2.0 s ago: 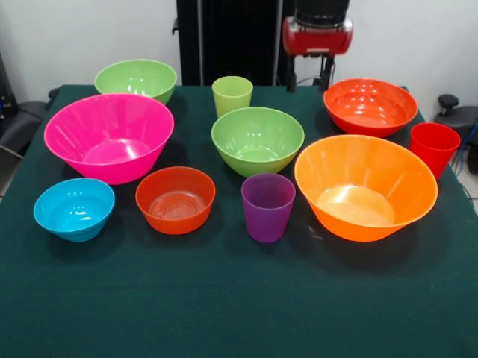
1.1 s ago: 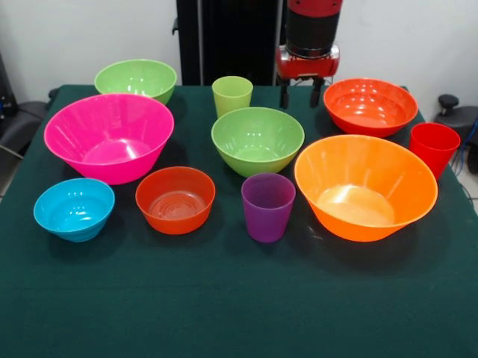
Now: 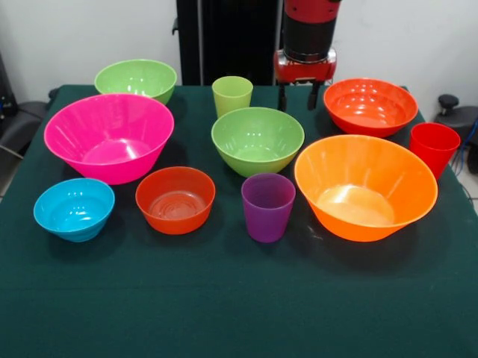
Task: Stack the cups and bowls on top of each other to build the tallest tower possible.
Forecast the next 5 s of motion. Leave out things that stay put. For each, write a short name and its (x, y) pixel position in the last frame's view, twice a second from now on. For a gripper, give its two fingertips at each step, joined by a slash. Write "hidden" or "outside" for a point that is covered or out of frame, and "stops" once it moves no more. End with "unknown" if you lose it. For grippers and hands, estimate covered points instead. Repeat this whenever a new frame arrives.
gripper: (312, 108)/(290, 109) (312, 109)/(290, 110) (312, 108)/(291, 110) (314, 107)/(292, 108) (318, 104)/(294, 105) (335, 102)/(313, 103) (347, 100)/(325, 102) (349, 106)/(327, 107) (348, 117)/(327, 119) (346, 128)/(325, 129) (346, 128)/(325, 128)

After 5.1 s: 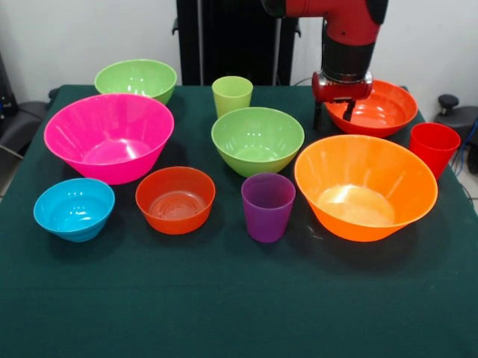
shallow red-orange bowl: (370, 107) (370, 109) (372, 109) (374, 109) (365, 100) (353, 94) (350, 88) (335, 83) (311, 85) (306, 88) (312, 95)
gripper: (346, 128)/(325, 128) (341, 128)/(332, 128) (341, 127)/(332, 128) (341, 113)/(339, 113) (326, 94)/(326, 94) (312, 90)/(312, 90) (308, 85)/(308, 85) (290, 78)/(290, 78) (266, 81)/(266, 81) (263, 85)/(263, 85) (271, 94)/(271, 94)

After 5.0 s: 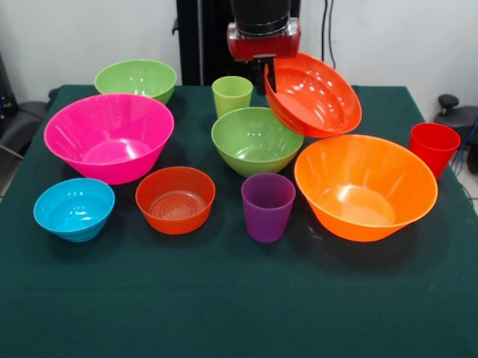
shallow red-orange bowl: (312, 95) (319, 100) (317, 103) (316, 113) (319, 119) (319, 121) (318, 121) (320, 117) (315, 119) (304, 126) (303, 129)
gripper: (270, 92)/(270, 92) (277, 98)/(277, 98) (275, 103)/(275, 103) (270, 113)/(270, 113) (274, 119)/(274, 119) (276, 122)/(276, 122) (271, 123)/(271, 123) (273, 119)/(273, 119) (269, 118)/(269, 118) (256, 125)/(256, 125) (253, 130)/(253, 130)

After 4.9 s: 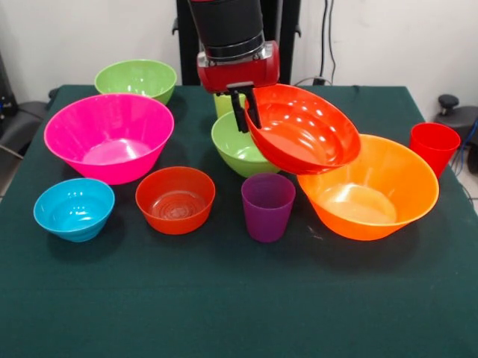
shallow red-orange bowl: (302, 129) (304, 131) (312, 136) (313, 139) (314, 141) (311, 142) (304, 142) (299, 143) (298, 143) (301, 143) (310, 143)
large orange bowl: (367, 186) (367, 186) (367, 186) (364, 183) (366, 183) (367, 183) (367, 183) (367, 183) (367, 183) (368, 181) (368, 170)
purple cup: (267, 207) (267, 207) (267, 207) (267, 207) (267, 207) (267, 207) (267, 207) (267, 207) (268, 207) (271, 206) (276, 202)
gripper: (253, 130)/(253, 130) (255, 133)/(255, 133) (264, 139)/(264, 139) (269, 143)/(269, 143) (267, 147)/(267, 147) (263, 144)/(263, 144) (255, 145)/(255, 145) (251, 145)/(251, 145) (250, 145)/(250, 145) (254, 147)/(254, 147) (265, 151)/(265, 151)

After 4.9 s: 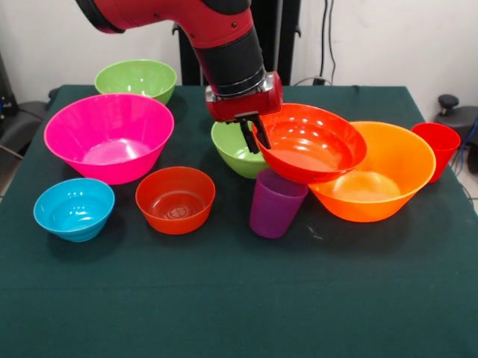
shallow red-orange bowl: (309, 143) (313, 143) (314, 143) (315, 144) (316, 145) (316, 147) (310, 152) (293, 161) (287, 159) stops
purple cup: (276, 202) (276, 201) (276, 201) (277, 201) (277, 201) (277, 202) (271, 206) (262, 210) (259, 209) (259, 206) (262, 209)
gripper: (264, 150)/(264, 150) (269, 151)/(269, 151) (269, 152)/(269, 152) (269, 154)/(269, 154) (270, 156)/(270, 156) (272, 158)/(272, 158) (267, 160)/(267, 160) (244, 170)/(244, 170) (251, 172)/(225, 177) (251, 166)/(225, 170) (247, 158)/(221, 163)

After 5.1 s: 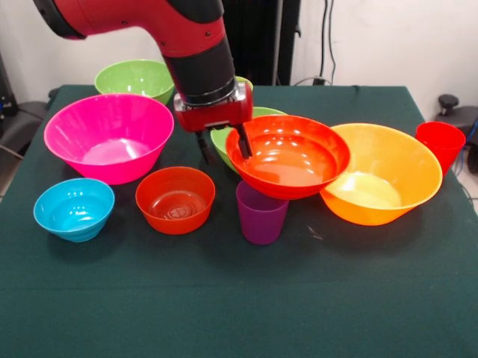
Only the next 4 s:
gripper: (247, 158)/(221, 162) (234, 141)/(206, 145) (229, 123)/(200, 127) (214, 113)/(185, 117) (192, 91)/(161, 93) (187, 87)/(156, 89) (185, 101)/(155, 102) (185, 110)/(157, 112) (185, 112)/(157, 113)

